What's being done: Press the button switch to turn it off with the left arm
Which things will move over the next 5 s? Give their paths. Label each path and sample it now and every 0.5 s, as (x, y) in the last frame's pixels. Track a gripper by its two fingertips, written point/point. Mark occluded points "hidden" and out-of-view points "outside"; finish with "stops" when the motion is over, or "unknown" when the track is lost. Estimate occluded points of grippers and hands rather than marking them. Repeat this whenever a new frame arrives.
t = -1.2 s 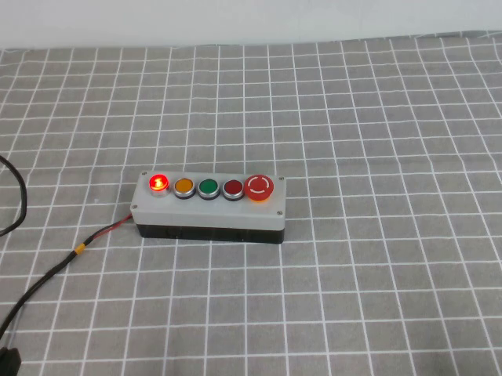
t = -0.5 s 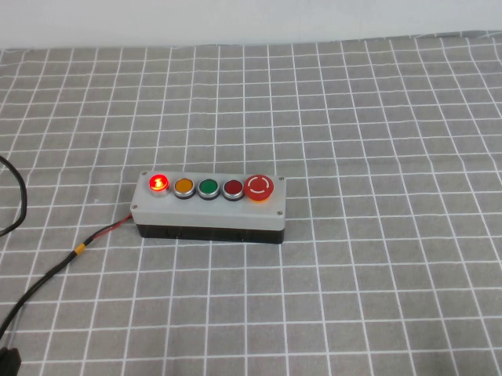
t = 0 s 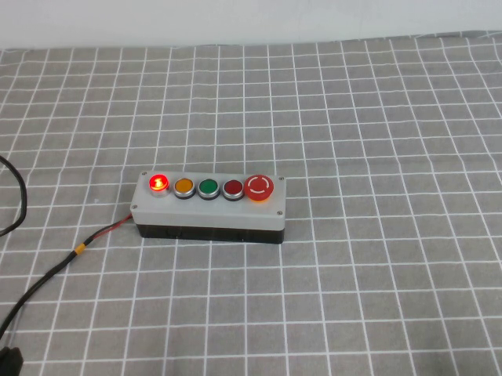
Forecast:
robot's left gripper: (15, 362)/(15, 362) outside (38, 300)/(38, 300) (92, 190)/(92, 190) (155, 176)/(155, 176) (161, 177)/(161, 177) (160, 178)/(160, 178) (161, 181)/(161, 181) (157, 109)/(157, 109) (81, 112)/(81, 112) (43, 272)/(43, 272)

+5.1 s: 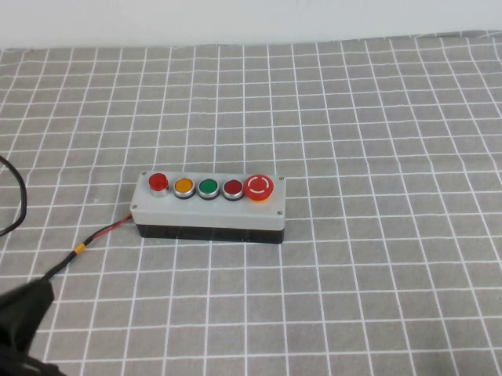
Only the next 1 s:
robot's left gripper: (47, 291)/(47, 291) (37, 289)/(37, 289) outside

